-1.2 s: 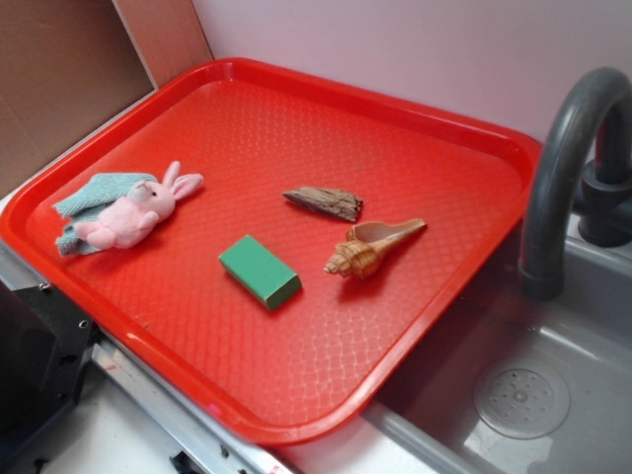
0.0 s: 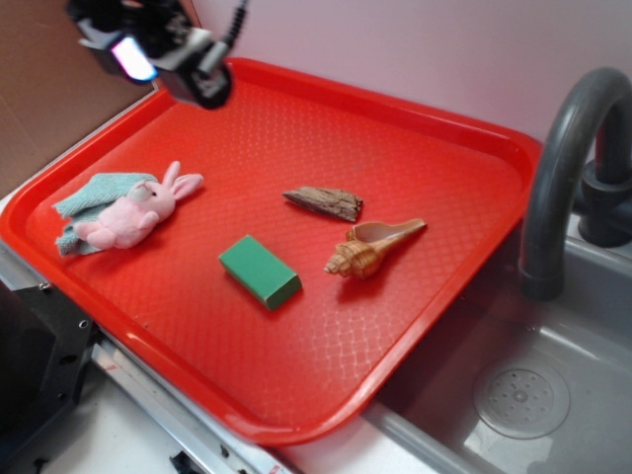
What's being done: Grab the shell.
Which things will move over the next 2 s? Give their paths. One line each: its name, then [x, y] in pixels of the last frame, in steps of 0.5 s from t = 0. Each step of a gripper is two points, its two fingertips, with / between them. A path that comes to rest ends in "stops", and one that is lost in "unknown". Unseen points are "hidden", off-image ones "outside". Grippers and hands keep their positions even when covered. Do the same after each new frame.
robot's right gripper: [163, 98]/[216, 117] [284, 165]/[334, 194] [340, 225]/[390, 266] [333, 249]/[384, 299] [333, 265]/[379, 309]

